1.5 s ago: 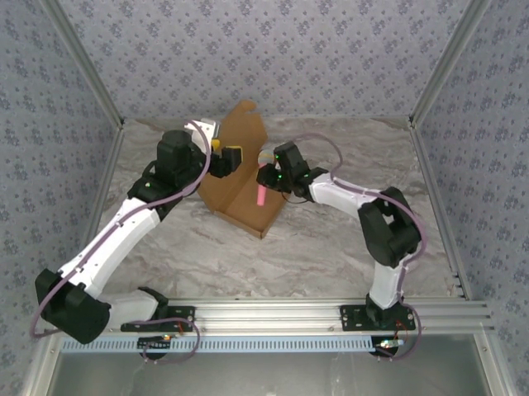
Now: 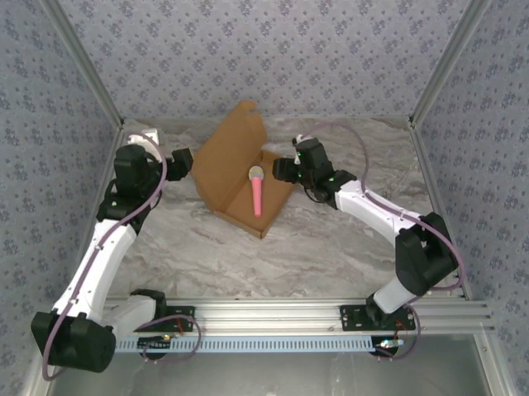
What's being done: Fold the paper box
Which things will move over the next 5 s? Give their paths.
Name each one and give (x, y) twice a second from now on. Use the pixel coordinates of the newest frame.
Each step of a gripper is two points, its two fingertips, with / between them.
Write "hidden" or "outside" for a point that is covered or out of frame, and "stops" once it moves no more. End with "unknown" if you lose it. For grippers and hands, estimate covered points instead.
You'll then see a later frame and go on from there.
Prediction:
brown cardboard box: (243, 172) (251, 168) (258, 164) (264, 161) (262, 159) (258, 160) (253, 161) stops
pink toy microphone: (256, 189) (262, 185) (267, 181) (272, 178) (278, 180) (273, 182) (265, 184) stops
robot's left gripper: (164, 153)/(186, 150) (188, 157)/(205, 153) (219, 147)/(236, 146) (235, 122)/(252, 122) (208, 111)/(228, 112) (176, 146)/(197, 143) (176, 156)/(197, 155) (187, 149)/(201, 151) (193, 147)/(201, 148) (199, 148)/(202, 149) (207, 147)/(207, 147)
robot's right gripper: (277, 165)/(295, 165) (292, 177)/(309, 179) (311, 165)/(326, 170) (317, 156)/(332, 162) (306, 155)/(319, 160) (294, 183)/(307, 187) (297, 158)/(313, 156) (294, 134)/(308, 128) (292, 129)/(299, 125) (290, 130)/(293, 128) (294, 133)/(295, 133)

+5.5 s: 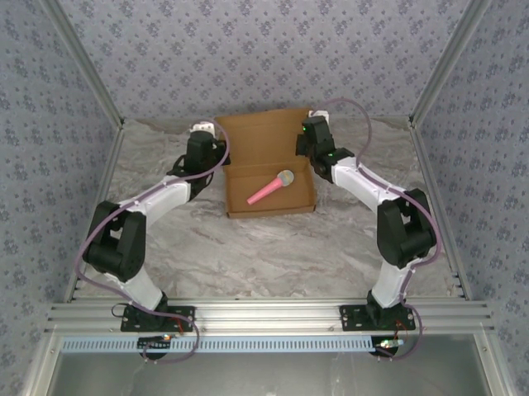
brown cardboard box: (267, 162) (278, 162) (281, 167) (282, 175) (282, 183) (281, 190) (282, 194) (282, 199) stops
pink toy microphone: (273, 186) (289, 197) (293, 204) (288, 199) (285, 195) (282, 194) (283, 195) stops
robot's left gripper: (221, 143)/(221, 143) (233, 143)/(233, 143) (235, 152)/(235, 152) (238, 162)/(238, 162) (236, 167)/(236, 167) (235, 173)/(235, 173) (237, 181)/(238, 181) (233, 191)/(238, 191) (226, 191)/(239, 192) (222, 187)/(238, 190) (217, 151)/(236, 155)
robot's right gripper: (310, 137)/(310, 137) (321, 137)/(322, 137) (322, 144)/(323, 144) (325, 152)/(325, 152) (324, 162)/(325, 162) (324, 173)/(326, 174) (325, 183)/(327, 184) (326, 190)/(328, 190) stops

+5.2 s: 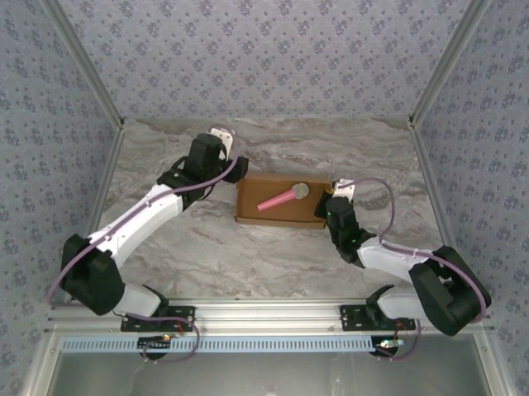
robot's left gripper: (225, 156)/(243, 160) (230, 171)/(247, 176) (232, 172)/(248, 177) (231, 182)/(247, 186) (234, 190)/(250, 194) (233, 197)/(250, 200) (233, 199)/(250, 202) (231, 178)/(250, 182) (236, 169)/(254, 172) (256, 163)/(271, 168) (250, 183)/(263, 184)
robot's right gripper: (328, 191)/(329, 191) (327, 192)/(331, 193) (323, 206)/(339, 207) (328, 207)/(347, 206) (322, 197)/(339, 198) (322, 206)/(337, 207) (322, 204)/(336, 205) (322, 199)/(339, 198) (316, 224)/(333, 221) (296, 246)/(310, 242) (304, 221)/(317, 220)

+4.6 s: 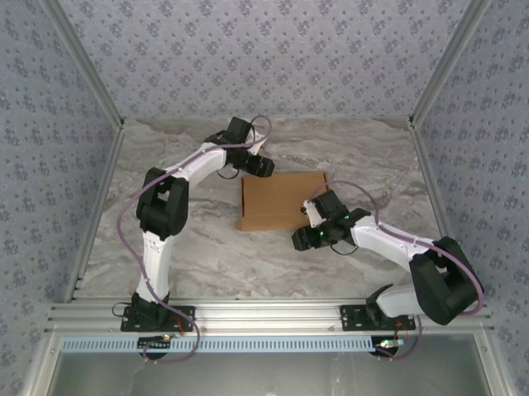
robot's left gripper: (256, 167)/(270, 171) (248, 185)/(261, 186) (247, 175)/(262, 177) (252, 178)/(265, 181) (253, 178)/(265, 181) (252, 178)/(265, 182) (249, 175)/(266, 180) (263, 179)/(279, 190) (265, 178)/(281, 190) (254, 168)/(272, 178) (253, 177)/(266, 180)
robot's right gripper: (296, 243)/(310, 240) (308, 217)/(322, 218) (307, 218)/(320, 220) (306, 212)/(318, 216) (302, 210)/(311, 214) (300, 210)/(309, 215) (301, 208)/(307, 211) (302, 208)/(307, 211) stops

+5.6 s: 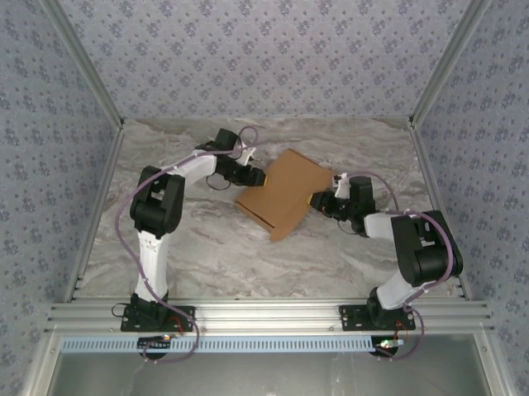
brown cardboard box: (285, 193) (288, 192) (289, 190) (290, 187) (292, 185) (293, 186) (292, 185) (290, 182) stops
robot's left gripper: (257, 185)/(266, 185) (260, 188)/(266, 187) (263, 190)/(268, 189) (266, 193)/(270, 191) (267, 194)/(271, 192) (274, 201)/(278, 199) (270, 197)/(277, 195) (244, 189)/(259, 187) (265, 191)/(288, 202) (270, 189)/(295, 201) (275, 190)/(298, 201)
robot's right gripper: (308, 200)/(310, 201) (311, 192)/(312, 193) (312, 187)/(313, 188) (310, 176)/(311, 176) (307, 171)/(308, 172) (294, 168)/(295, 169) (293, 166)/(294, 167) (288, 164)/(290, 165) stops

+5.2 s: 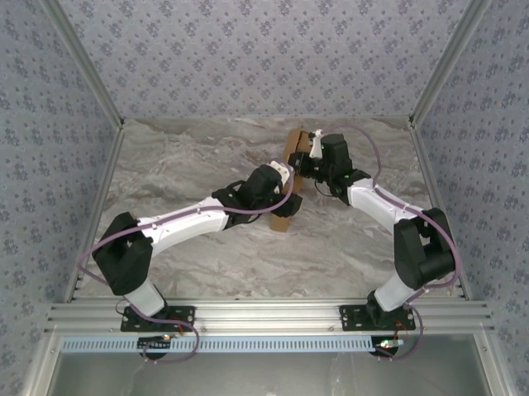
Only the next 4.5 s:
robot's left gripper: (277, 190)/(297, 199) (278, 189)/(290, 196) (270, 186)/(279, 192) (256, 180)/(262, 186) (258, 180)/(263, 187) (259, 180)/(264, 187) (258, 178)/(264, 188) (256, 178)/(265, 191) stops
robot's right gripper: (288, 161)/(289, 161) (292, 162)/(301, 164) (312, 164)/(325, 165) (333, 151)/(346, 149) (322, 145)/(333, 138) (323, 142)/(329, 138) (322, 142)/(323, 141) stops

